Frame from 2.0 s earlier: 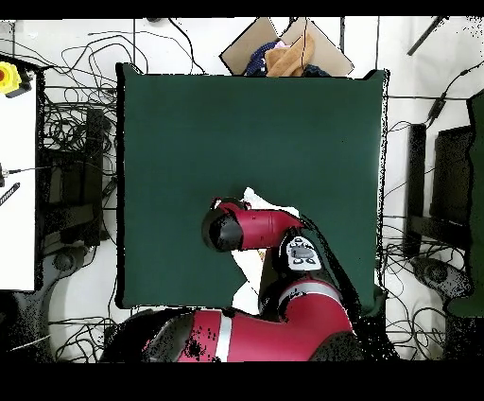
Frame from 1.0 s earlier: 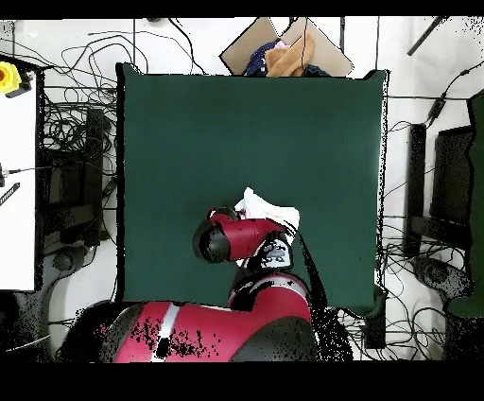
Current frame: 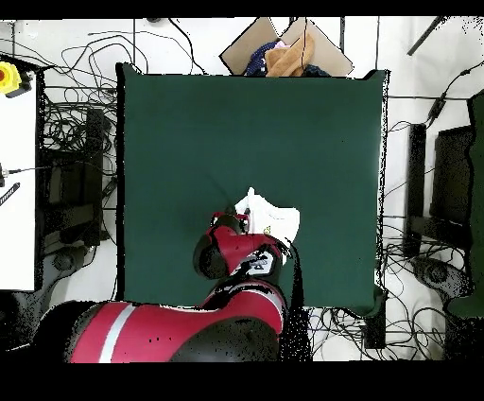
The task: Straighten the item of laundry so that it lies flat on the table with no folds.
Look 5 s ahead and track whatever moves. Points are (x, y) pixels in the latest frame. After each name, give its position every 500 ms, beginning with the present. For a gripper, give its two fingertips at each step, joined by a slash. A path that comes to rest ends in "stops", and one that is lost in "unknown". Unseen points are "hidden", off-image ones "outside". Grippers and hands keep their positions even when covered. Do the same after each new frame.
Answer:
white printed T-shirt: (262, 247) (263, 247) (263, 247) (263, 247) (260, 247) (252, 245) (245, 242) (233, 235) (215, 228) (198, 222) (197, 222)
gripper: (231, 210)/(244, 210) (235, 211)/(247, 211) (235, 210)/(246, 211) (239, 210)/(239, 210) (233, 223)/(233, 223) (213, 231)/(213, 231) (195, 219)/(195, 219) (189, 215)/(189, 215) (163, 210)/(163, 210) (145, 208)/(145, 208) (149, 192)/(161, 199)

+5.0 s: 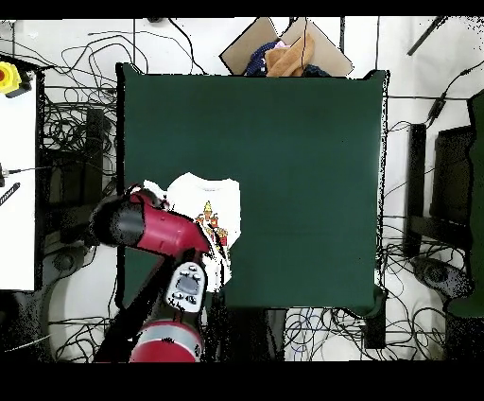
gripper: (154, 190)/(166, 197) (211, 186)/(224, 195) (231, 201)/(244, 208) (231, 211)/(243, 216) (232, 220)/(244, 224) (231, 218)/(243, 222) (230, 217)/(241, 221) (228, 215)/(238, 220) (225, 214)/(235, 219) (219, 212)/(229, 217) (201, 213)/(201, 213)

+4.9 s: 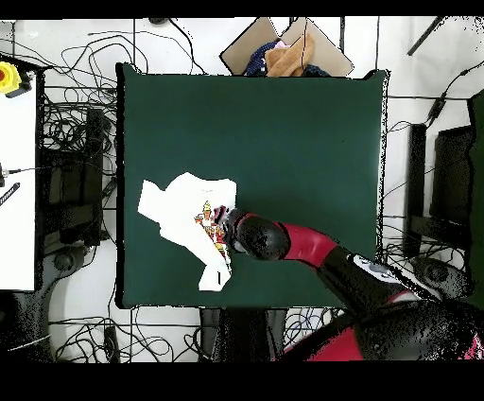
white printed T-shirt: (194, 222) (187, 223) (194, 222) (223, 217) (245, 218) (259, 217) (262, 216) (262, 216) (262, 216) (259, 217) (256, 217)
gripper: (213, 211)/(219, 214) (197, 213)/(197, 213) (223, 210)/(223, 210) (251, 210)/(251, 210) (277, 219)/(277, 219) (291, 213)/(302, 214) (289, 212)/(303, 214) (283, 221)/(296, 224) (270, 236)/(282, 239) (249, 245)/(261, 248) (243, 245)/(255, 247)

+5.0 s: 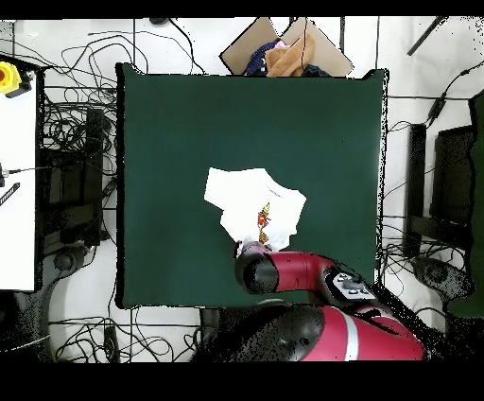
gripper: (243, 245)/(255, 248) (243, 246)/(256, 247) (247, 238)/(259, 240) (249, 231)/(262, 233) (246, 228)/(259, 230) (246, 225)/(259, 228) (248, 218)/(261, 221) (241, 220)/(254, 222) (236, 225)/(248, 228) (231, 231)/(241, 232) (235, 232)/(235, 232)

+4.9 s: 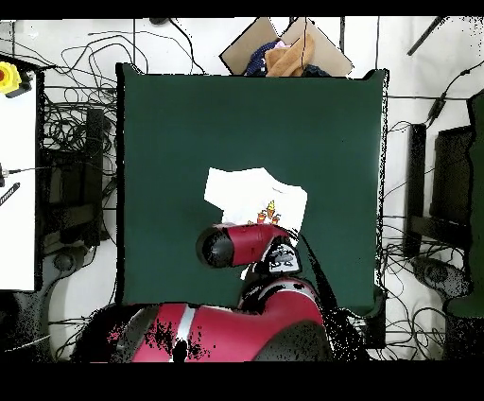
white printed T-shirt: (259, 219) (260, 219) (254, 229) (248, 244) (242, 248) (232, 257) (227, 261) stops
gripper: (235, 232)/(235, 232) (238, 232)/(238, 232) (235, 253)/(235, 253) (223, 272)/(223, 272) (217, 267)/(217, 267) (210, 278)/(210, 278) (190, 287)/(201, 290) (200, 276)/(212, 281) (217, 259)/(230, 265) (230, 249)/(242, 255) (242, 245)/(254, 250)

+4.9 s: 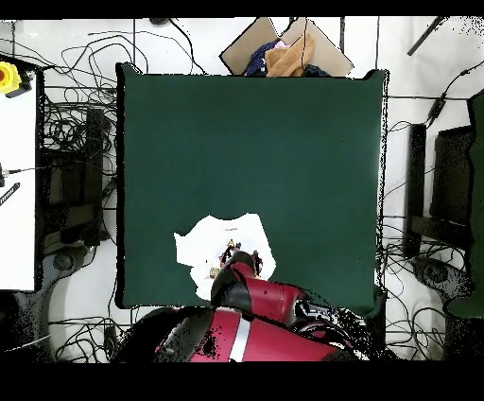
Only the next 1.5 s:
white printed T-shirt: (227, 262) (227, 262) (228, 262) (242, 263)
gripper: (240, 246)/(252, 251) (248, 244)/(260, 248) (254, 246)/(260, 248) (275, 254)/(275, 254)

